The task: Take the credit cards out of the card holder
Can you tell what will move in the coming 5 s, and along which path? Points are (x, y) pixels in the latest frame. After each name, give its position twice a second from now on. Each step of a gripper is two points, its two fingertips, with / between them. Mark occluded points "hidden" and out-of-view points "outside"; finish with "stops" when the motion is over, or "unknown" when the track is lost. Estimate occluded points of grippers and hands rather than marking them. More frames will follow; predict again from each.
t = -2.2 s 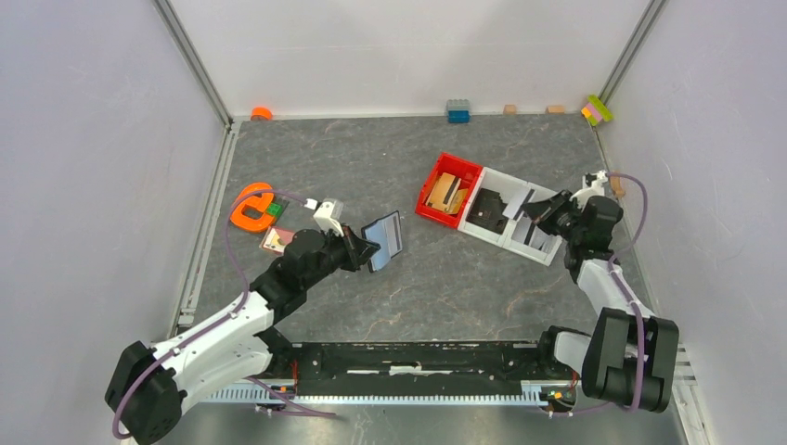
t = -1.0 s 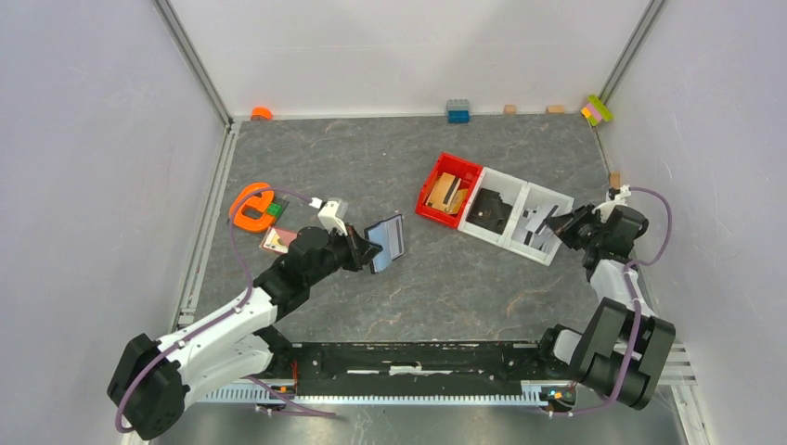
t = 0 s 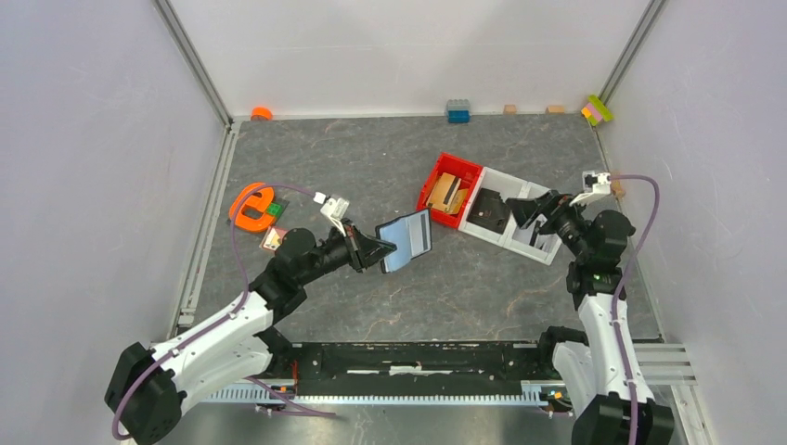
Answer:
black card holder with blue lining: (405, 240) (415, 247) (421, 251) (419, 247) (422, 240) (411, 255) (408, 262) (410, 263) stops
white card with black stripe: (418, 234) (432, 241) (438, 247) (435, 247) (437, 240) (425, 253) (418, 259) stops
robot's left gripper: (395, 245)/(395, 245) (401, 253)/(401, 253) (406, 257)/(406, 257) (378, 237)/(388, 240) (397, 247)/(402, 251) (412, 259)/(416, 265) (414, 259)/(417, 263) (416, 263)/(416, 263) stops
robot's right gripper: (509, 199)/(534, 199) (459, 245)/(469, 224) (444, 257)/(446, 242) (442, 249)/(442, 249) (442, 243)/(443, 243) (430, 258)/(430, 258) (424, 263)/(424, 263) (420, 267)/(421, 263) (424, 260)/(424, 260) stops

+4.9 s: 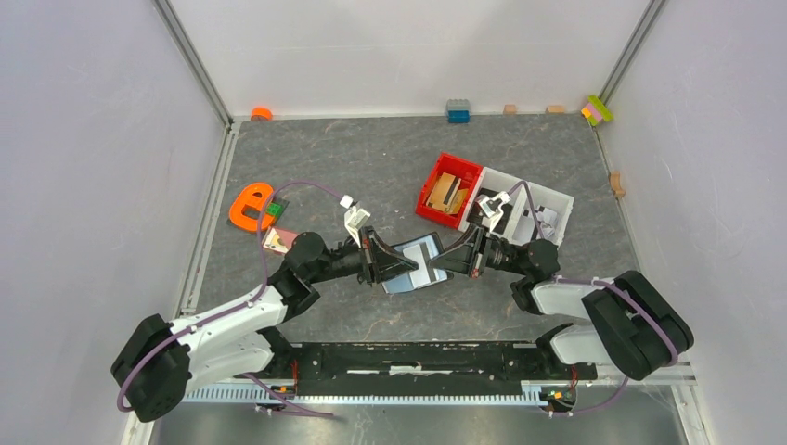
black card holder with blue lining: (414, 263) (418, 262) (425, 259) (430, 252) (420, 250) (425, 253) (419, 252) stops
white card with black stripe: (422, 263) (420, 264) (412, 258) (397, 247) (382, 240) (382, 240) (382, 240) (383, 242) (393, 247) (405, 251) (427, 245)
robot's left gripper: (418, 264)/(418, 264) (417, 265)/(417, 265) (415, 265)/(415, 265) (388, 241)/(388, 241) (380, 240)/(380, 240) (379, 240)/(379, 240) (379, 240)/(379, 240) (380, 242)/(380, 242) (385, 246)/(385, 246) (405, 256)/(405, 256) (390, 242)/(402, 252)
robot's right gripper: (428, 260)/(428, 260) (431, 261)/(431, 261) (435, 257)/(435, 257) (445, 251)/(445, 251) (433, 244)/(433, 244) (434, 253)/(445, 249) (415, 270)/(428, 261) (410, 261)/(423, 253) (415, 258)/(434, 239) (410, 271)/(415, 256) (424, 249)/(424, 249)

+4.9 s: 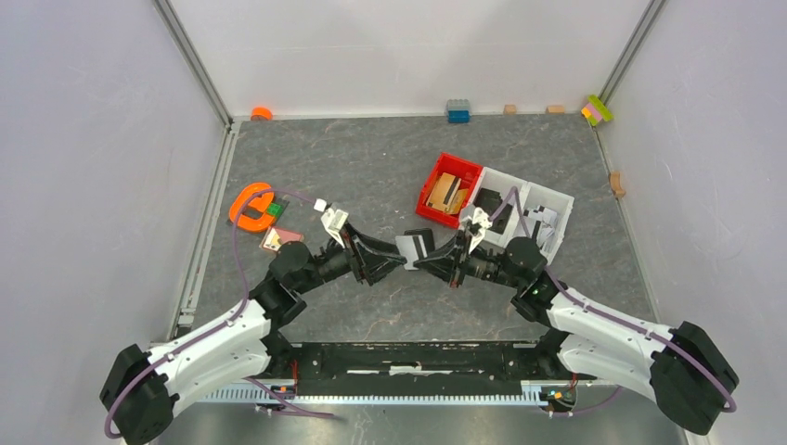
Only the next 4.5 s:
white card with black stripe: (412, 251) (497, 216) (531, 220) (533, 225) stops
robot's left gripper: (396, 246)/(405, 256) (370, 239)/(389, 243) (369, 240)/(388, 244) (369, 240)/(388, 244) (366, 239)/(389, 245) (360, 235)/(386, 241) (350, 231)/(379, 235) (314, 227)/(347, 228) (289, 221)/(323, 220) (280, 214)/(312, 212)
robot's right gripper: (415, 260)/(415, 260) (492, 224)/(492, 224) (538, 226)/(538, 226) (519, 226)/(525, 229) (532, 207)/(556, 214) (539, 215)/(575, 220) (536, 205)/(574, 208) (531, 212)/(568, 214) stops

